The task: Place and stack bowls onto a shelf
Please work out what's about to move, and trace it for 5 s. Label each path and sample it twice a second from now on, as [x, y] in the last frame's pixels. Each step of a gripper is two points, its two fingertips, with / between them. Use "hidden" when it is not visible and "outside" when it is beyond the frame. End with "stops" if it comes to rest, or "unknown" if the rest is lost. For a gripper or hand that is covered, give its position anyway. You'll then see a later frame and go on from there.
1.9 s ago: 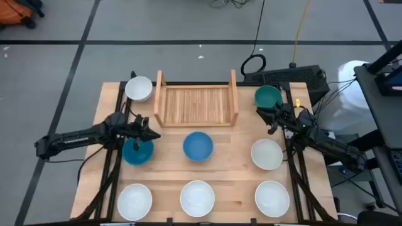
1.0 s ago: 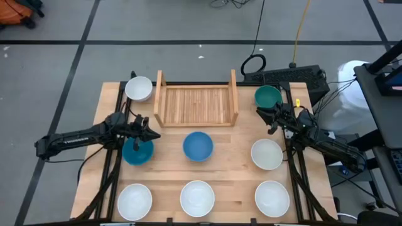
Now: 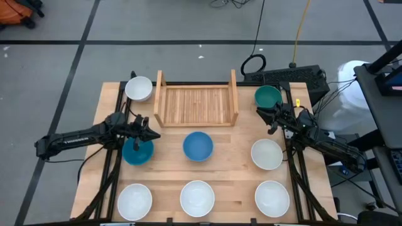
robot's left gripper: [161, 137]/[161, 138] [161, 137]/[161, 138] [161, 136]/[161, 136] [162, 132]/[162, 132] [162, 131]/[162, 132] [162, 125]/[161, 127] [144, 112]/[144, 116] [126, 106]/[129, 108] [132, 108]/[135, 111] [123, 99]/[128, 100] [124, 91]/[128, 90]
robot's right gripper: [257, 110]/[257, 108] [257, 110]/[258, 108] [257, 110]/[258, 108] [257, 110]/[258, 108] [257, 110]/[258, 108] [260, 105]/[261, 103] [264, 103]/[264, 101] stops

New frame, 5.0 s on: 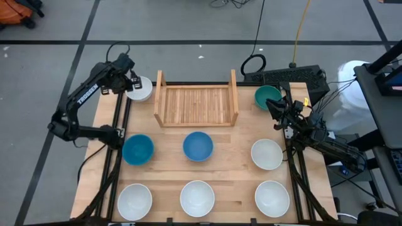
robot's left gripper: [124, 91]/[128, 90] [125, 95]/[129, 94] [127, 95]/[131, 93] [129, 102]/[133, 100] [133, 101]/[137, 99] [134, 102]/[137, 99] [135, 101]/[138, 98] [134, 101]/[137, 98] [133, 100]/[136, 98] [132, 100]/[135, 98] [133, 105]/[136, 103]

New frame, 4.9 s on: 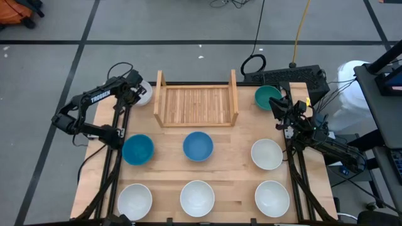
white bowl: [139, 92] [143, 94] [143, 93] [138, 88] [139, 82] [152, 74] [165, 69] [179, 79] [183, 87] [185, 94] [185, 100]
robot's left gripper: [133, 105]/[136, 103] [134, 105]/[135, 104] [134, 102]/[134, 102] [123, 95]/[123, 95] [120, 84]/[120, 84] [127, 70]/[127, 70] [156, 61]/[156, 61] [171, 71]/[171, 71] [180, 77]/[181, 77] [179, 82]/[179, 82] [182, 90]/[182, 90]

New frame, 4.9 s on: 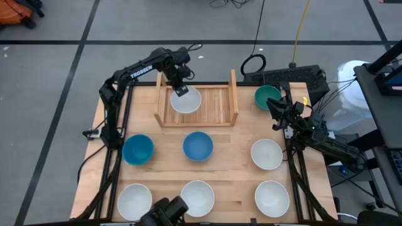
robot's left gripper: [181, 90]/[181, 90] [177, 91]/[177, 91] [174, 91]/[175, 92] [173, 87]/[175, 89] [175, 71]/[176, 73] [175, 77]/[176, 79] [165, 79]/[166, 81] [157, 81]/[158, 83] stops
robot's right gripper: [267, 101]/[268, 99] [267, 101]/[268, 99] [267, 101]/[268, 99] [269, 100]/[270, 97] [269, 97]/[271, 94] [267, 89]/[268, 86] [269, 90]/[271, 87] [270, 100]/[272, 97] [268, 104]/[270, 102] [263, 102]/[265, 100] [258, 103]/[260, 102]

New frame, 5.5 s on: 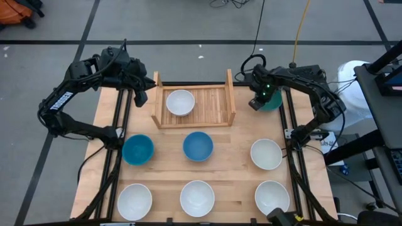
green bowl: [268, 98] [273, 94] [276, 91] hidden [243, 60] [212, 75] [207, 90] [208, 94] [210, 99] stops
robot's left gripper: [155, 83]/[156, 85] [155, 83]/[156, 85] [155, 83]/[156, 85] [155, 83]/[156, 85] [153, 85]/[154, 88] [153, 86]/[154, 89] [153, 86]/[154, 89] [153, 86]/[154, 89] [153, 86]/[154, 89] [153, 86]/[154, 89] [149, 90]/[150, 92]
robot's right gripper: [257, 106]/[259, 105] [259, 107]/[259, 107] [271, 93]/[271, 93] [269, 73]/[269, 73] [233, 71]/[233, 71] [210, 94]/[210, 94] [208, 104]/[208, 104] [209, 106]/[209, 106] [211, 113]/[211, 113] [208, 113]/[208, 112] [208, 112]/[207, 108]

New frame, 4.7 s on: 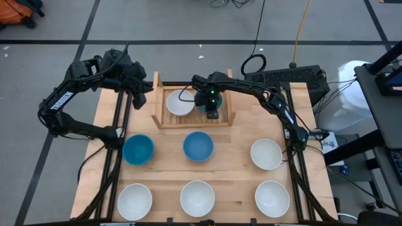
robot's left gripper: [152, 87]/[153, 89] [147, 92]/[148, 94] [156, 96]/[156, 98] [171, 118]/[171, 121] [178, 135]/[177, 137] [182, 140]/[181, 142] [185, 141]/[185, 142] [185, 151]/[184, 151] [185, 149]/[184, 151] [190, 157]/[188, 160] [191, 158]/[189, 161]
robot's right gripper: [208, 115]/[208, 112] [210, 104]/[209, 100] [214, 82]/[214, 77] [230, 70]/[231, 64] [237, 70]/[239, 64] [258, 65]/[261, 58] [263, 64]/[265, 57] stops

